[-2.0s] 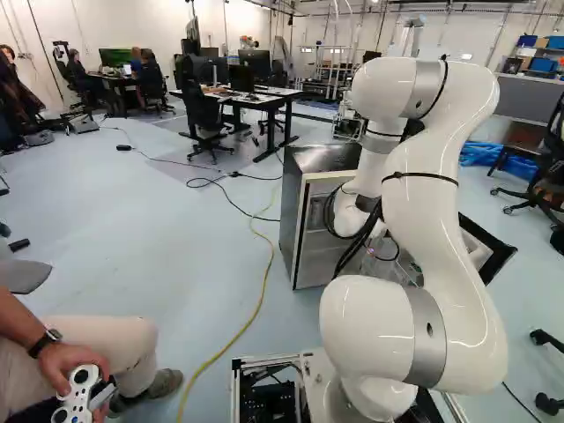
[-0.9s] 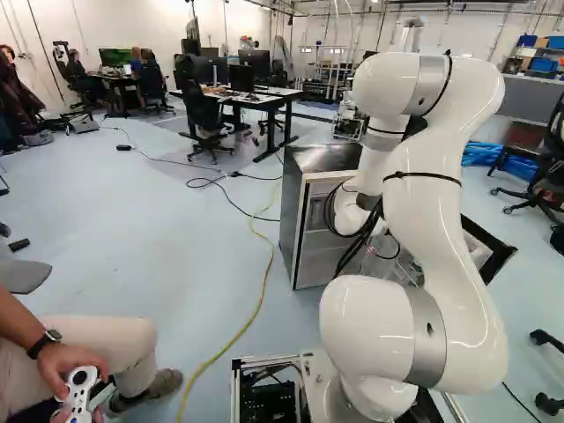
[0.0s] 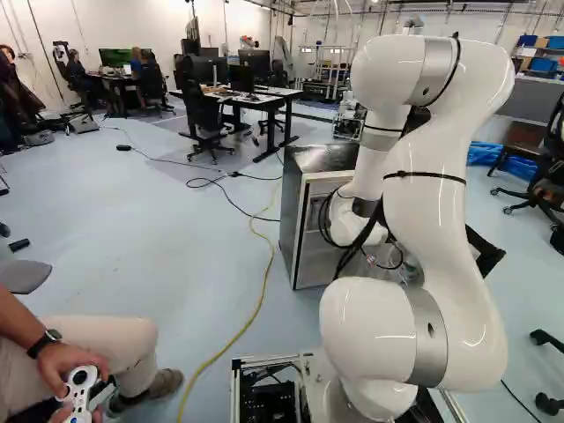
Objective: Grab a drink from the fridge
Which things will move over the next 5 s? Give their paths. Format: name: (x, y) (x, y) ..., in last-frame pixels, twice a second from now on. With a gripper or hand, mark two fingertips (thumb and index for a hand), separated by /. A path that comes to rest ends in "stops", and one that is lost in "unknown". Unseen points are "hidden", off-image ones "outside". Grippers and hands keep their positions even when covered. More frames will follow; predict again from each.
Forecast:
hand on the right: (70, 407)/(98, 413) (70, 406)/(98, 413) (70, 406)/(97, 411) (67, 405)/(96, 410) (66, 405)/(94, 411) (64, 406)/(93, 412) (63, 406)/(93, 414) (61, 407)/(93, 416) stops
robot's right gripper: (420, 228)/(431, 235) (418, 228)/(430, 235) (405, 227)/(418, 233) (388, 220)/(401, 224) (383, 207)/(395, 212) (377, 193)/(389, 197) (364, 180)/(376, 184) (352, 176)/(363, 179) (341, 176)/(352, 178) (333, 177)/(343, 179) (325, 178)/(335, 179)

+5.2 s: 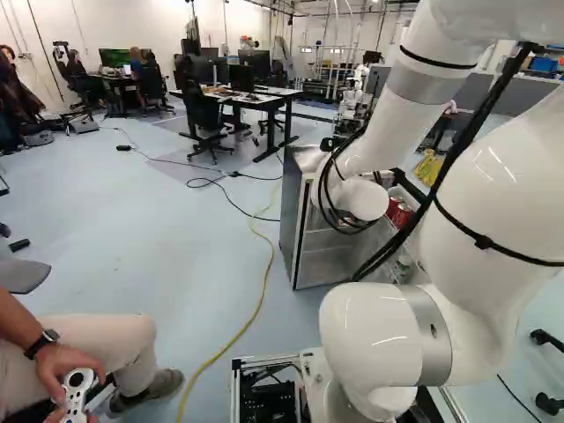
hand on the right: (63, 411)/(93, 418) (61, 409)/(93, 415) (61, 408)/(93, 414) (63, 407)/(94, 413) (63, 409)/(94, 414) (63, 408)/(94, 414) (59, 414)/(94, 414) (54, 420)/(94, 413) (58, 419)/(94, 412) (66, 413)/(92, 412) (61, 412)/(91, 413)
robot's right gripper: (325, 175)/(336, 176) (328, 166)/(339, 167) (330, 163)/(341, 164) (331, 157)/(342, 158) (333, 153)/(344, 154) (334, 150)/(344, 151) (333, 151)/(343, 152) (333, 154)/(342, 155) (326, 154)/(350, 156) (323, 156)/(355, 160) (330, 155)/(364, 159)

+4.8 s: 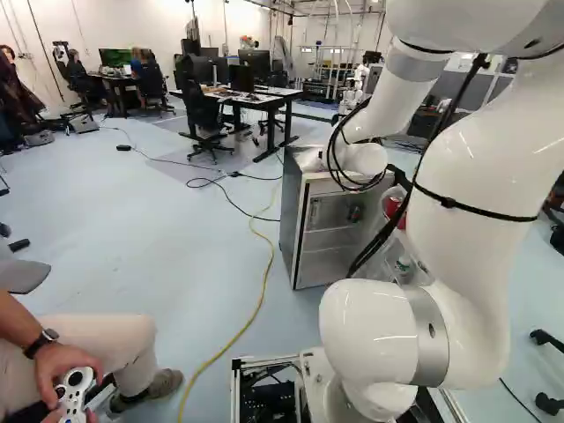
robot's right gripper: (326, 155)/(359, 159) (340, 155)/(375, 161) (356, 154)/(393, 163) (374, 159)/(409, 176) (388, 162)/(420, 186) (406, 155)/(439, 181) (421, 157)/(454, 185) (434, 165)/(467, 195) (444, 172)/(475, 204) (446, 175)/(474, 209) (449, 179)/(475, 212)

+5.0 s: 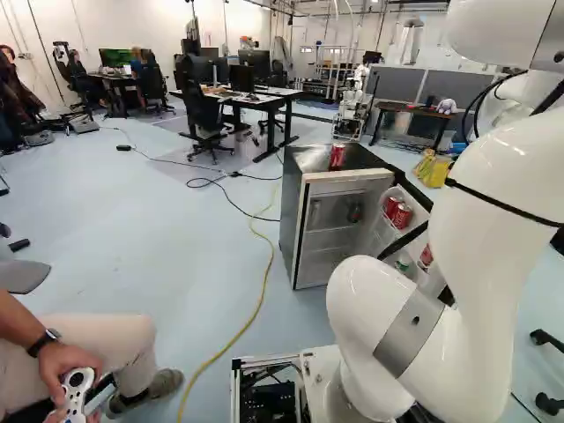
black mini fridge door: (425, 262) (425, 262) (425, 262) (425, 262) (413, 261) (401, 259) (389, 258) (370, 254) (358, 249) (352, 245) (349, 243)
hand on the left: (61, 405)/(99, 379) (61, 404)/(99, 379) (61, 402)/(99, 379) (62, 396)/(104, 380) (63, 395)/(104, 380) (64, 395)/(103, 380) (65, 394)/(103, 381) (66, 394)/(102, 381) (64, 397)/(100, 380) (67, 393)/(99, 381) (68, 392)/(100, 381)
robot's right gripper: (449, 179)/(475, 212) (445, 188)/(470, 221) (441, 197)/(465, 229) (438, 201)/(462, 233) (432, 203)/(456, 236) (422, 204)/(446, 237) (412, 204)/(437, 237) (402, 205)/(428, 238) (394, 206)/(419, 239) (385, 217)/(415, 247) (377, 221)/(414, 246)

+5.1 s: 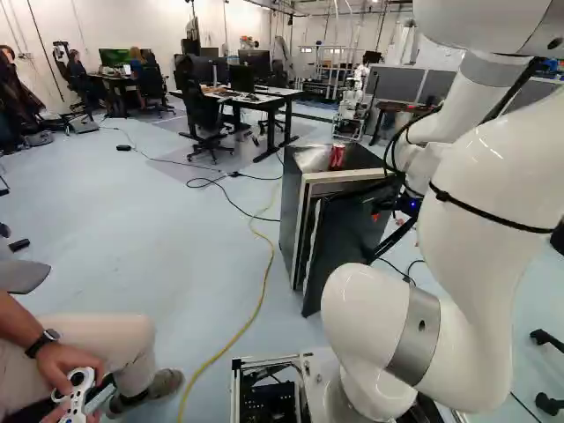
hand on the left: (69, 391)/(100, 381) (69, 392)/(101, 381) (70, 392)/(101, 381) (70, 393)/(101, 382) (70, 394)/(101, 382) (70, 395)/(101, 382) (70, 396)/(100, 382) (68, 398)/(100, 382) (59, 404)/(100, 382) stops
robot's right gripper: (376, 222)/(414, 244) (365, 219)/(405, 232) (352, 214)/(391, 220) (344, 211)/(382, 215) (338, 209)/(374, 212) (333, 206)/(368, 209) (330, 203)/(364, 205) (327, 200)/(361, 201) (327, 199)/(360, 201) (327, 205)/(362, 207) (326, 200)/(361, 201)

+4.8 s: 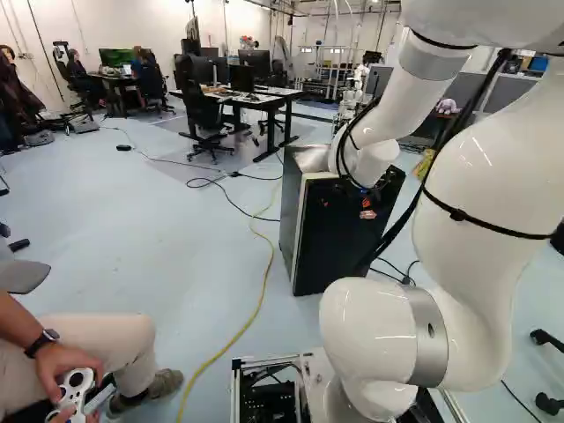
hand on the left: (58, 400)/(100, 382) (62, 399)/(100, 381) (65, 399)/(99, 380) (67, 399)/(99, 380) (68, 399)/(99, 380) (68, 400)/(100, 380) (69, 398)/(100, 380) (70, 396)/(100, 380) (68, 397)/(100, 380) stops
hand on the right: (73, 408)/(93, 415) (72, 408)/(93, 415) (72, 408)/(93, 415) (70, 408)/(93, 415) (69, 408)/(93, 415) (68, 408)/(93, 415) (67, 408)/(93, 415) (65, 411)/(94, 414) (61, 417)/(94, 414) (57, 421)/(93, 413) (62, 420)/(91, 414)
robot's right gripper: (326, 204)/(362, 205) (324, 190)/(359, 191) (324, 170)/(359, 171) (323, 157)/(358, 158) (322, 161)/(355, 161) (320, 159)/(353, 160) (321, 157)/(354, 158) (322, 154)/(353, 155) (321, 152)/(351, 153) (322, 152)/(353, 154) (329, 152)/(344, 153)

